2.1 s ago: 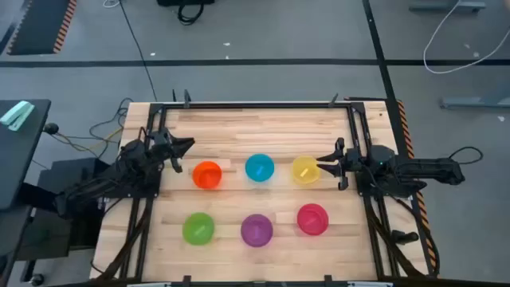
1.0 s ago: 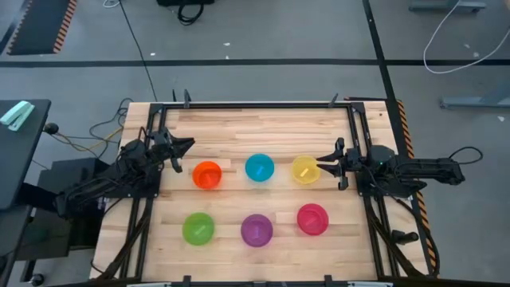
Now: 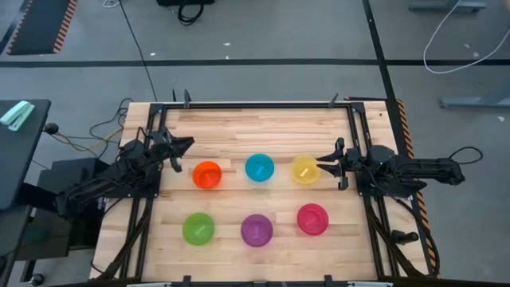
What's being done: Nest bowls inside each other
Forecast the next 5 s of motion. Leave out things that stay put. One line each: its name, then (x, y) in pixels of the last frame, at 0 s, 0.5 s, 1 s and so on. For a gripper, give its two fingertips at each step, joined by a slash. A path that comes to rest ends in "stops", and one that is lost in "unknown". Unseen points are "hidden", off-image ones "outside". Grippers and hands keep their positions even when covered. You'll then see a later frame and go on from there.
robot's left gripper: (194, 138)/(194, 140) (193, 137)/(194, 139) (195, 142)/(195, 144) (194, 140)/(195, 142) (200, 138)/(200, 141) (200, 138)/(201, 141) (204, 140)/(205, 143) stops
robot's right gripper: (316, 165)/(316, 159) (316, 164)/(316, 159) (318, 161)/(318, 156) (316, 154)/(317, 150) (314, 148)/(316, 145) (316, 155)/(319, 152) (317, 157)/(320, 154) (316, 156)/(319, 154) (313, 160)/(317, 158) (313, 165)/(316, 162) (312, 165)/(315, 162)

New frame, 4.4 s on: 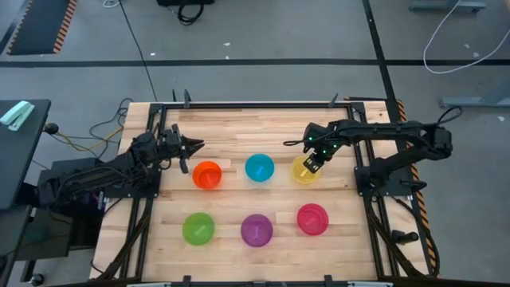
yellow bowl: (305, 169) (306, 169) (306, 169) (305, 169) (304, 168) (302, 167) (286, 158) (273, 156) (268, 163) (264, 169) (266, 171)
robot's right gripper: (313, 165)/(316, 162) (312, 166)/(315, 163) (315, 162)/(318, 159) (314, 163)/(317, 160) (312, 161)/(312, 161) (308, 159)/(309, 159) (292, 147)/(292, 147) (280, 147)/(280, 147) (267, 151)/(267, 151) (271, 160)/(271, 160) (271, 162)/(271, 161)

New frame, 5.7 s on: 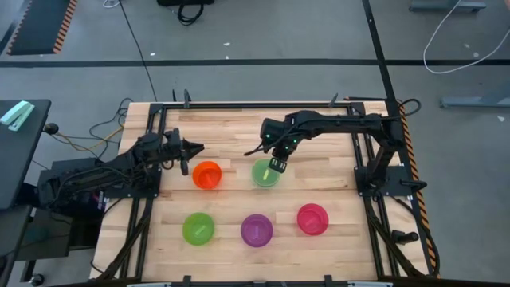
orange bowl: (207, 175) (207, 175) (207, 175) (207, 175) (207, 175) (207, 175) (207, 175) (210, 174) (221, 167) (235, 169) (254, 164)
robot's left gripper: (204, 146)/(205, 148) (203, 150)/(203, 152) (201, 152)/(202, 154) (193, 162)/(194, 164) (198, 164)/(200, 167) (197, 162)/(200, 165) (197, 166)/(200, 170) (205, 164)/(205, 164) (217, 156)/(217, 156) (232, 155)/(232, 155) (252, 151)/(252, 151)
robot's right gripper: (277, 159)/(278, 156) (293, 177)/(294, 174) (293, 178)/(294, 175) (293, 180)/(294, 177) (292, 180)/(293, 177) (290, 180)/(291, 177) (290, 180)/(291, 177) (290, 179)/(291, 176) (295, 182)/(296, 180) (308, 184)/(308, 182) (315, 181)/(315, 181)

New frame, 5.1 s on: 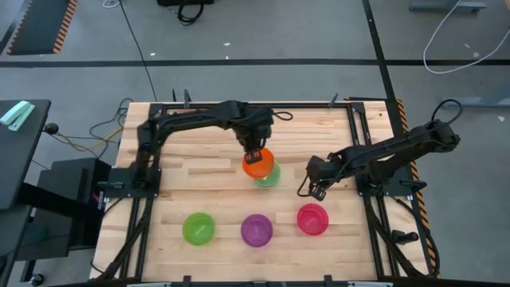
robot's left gripper: (256, 149)/(256, 149) (264, 152)/(264, 152) (263, 155)/(263, 155) (262, 159)/(262, 159) (262, 158)/(262, 158) (263, 157)/(263, 158) (260, 155)/(261, 158) (251, 160)/(252, 164) (250, 156)/(251, 160) (254, 138)/(255, 142) (265, 132)/(265, 136)
robot's right gripper: (316, 181)/(316, 181) (315, 183)/(315, 182) (314, 183)/(314, 183) (314, 183)/(314, 182) (313, 183)/(314, 182) (313, 183)/(314, 182) (313, 183)/(313, 182) (313, 183)/(313, 182) (313, 184)/(314, 183) (309, 184)/(309, 183) (302, 186)/(303, 185)

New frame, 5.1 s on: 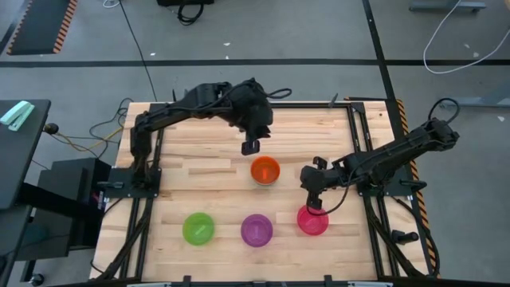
robot's left gripper: (269, 133)/(269, 136) (283, 144)/(282, 147) (261, 145)/(261, 147) (266, 147)/(266, 149) (231, 124)/(231, 126) (190, 105)/(191, 106) (206, 129)/(206, 131) (198, 161)/(199, 162) (184, 179)/(185, 180) (188, 203)/(189, 204) (189, 213)/(190, 214)

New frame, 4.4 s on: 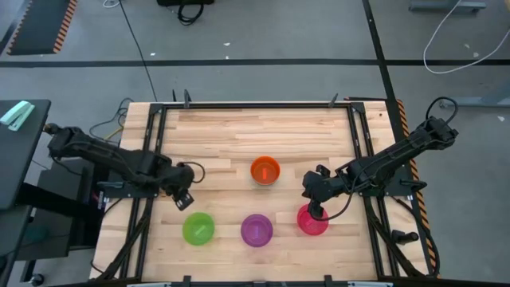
green bowl: (198, 229) (198, 229) (201, 229) (203, 229) (205, 229) (202, 222) (207, 211) (218, 191) (233, 167) (245, 155) (254, 160)
robot's left gripper: (185, 198)/(186, 199) (189, 211)/(190, 212) (194, 216)/(195, 217) (192, 216)/(194, 218) (197, 215)/(199, 217) (195, 212)/(196, 213) (200, 200)/(200, 200) (218, 179)/(218, 179) (231, 150)/(231, 150) (239, 143)/(239, 143) (251, 149)/(251, 149)

